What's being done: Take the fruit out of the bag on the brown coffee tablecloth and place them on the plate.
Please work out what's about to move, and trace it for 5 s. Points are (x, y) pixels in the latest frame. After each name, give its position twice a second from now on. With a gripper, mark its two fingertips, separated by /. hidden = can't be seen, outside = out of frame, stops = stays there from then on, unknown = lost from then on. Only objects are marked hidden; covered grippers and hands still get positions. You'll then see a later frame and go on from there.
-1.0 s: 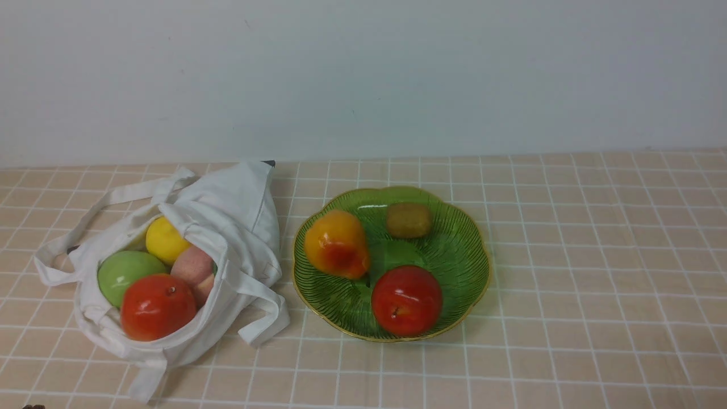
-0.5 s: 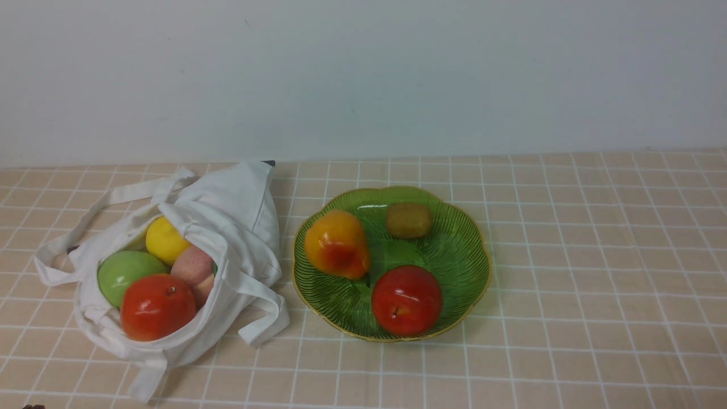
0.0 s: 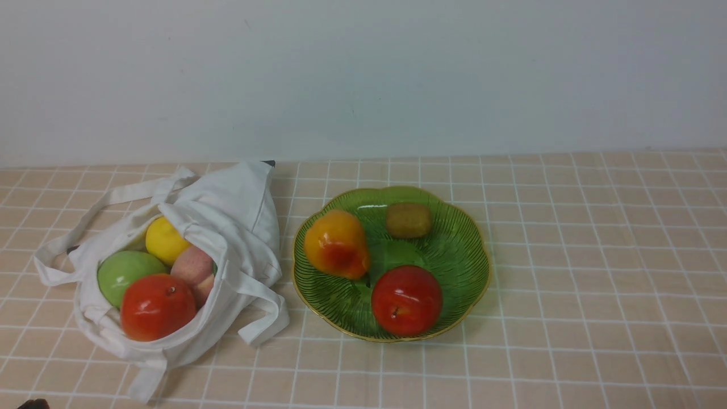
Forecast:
orange-red tomato: (158, 308) (158, 308) (158, 308) (158, 308) (157, 310) (147, 263) (220, 254) (348, 269) (364, 297) stops
red apple: (407, 300) (407, 300) (407, 300) (407, 300) (407, 300) (407, 300) (407, 300) (407, 300) (431, 282) (436, 277) (435, 273)
robot's left gripper: outside outside (46, 339)/(46, 339) (95, 298)/(136, 302) (120, 301)/(181, 303) (122, 284)/(175, 285) (211, 151)/(265, 160) (324, 251)/(370, 261) (331, 252)/(382, 269) (305, 148)/(312, 151) (73, 198)/(73, 198)

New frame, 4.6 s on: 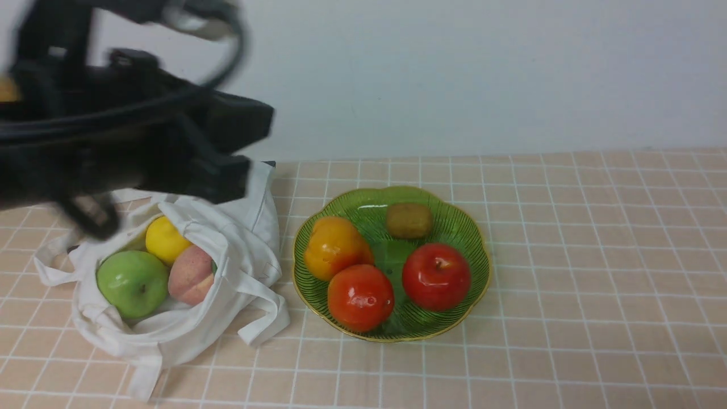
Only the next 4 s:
robot's left gripper: (263, 117)/(265, 118) (77, 239)/(77, 239) (91, 274)/(91, 274) (37, 344)/(37, 344) outside stops

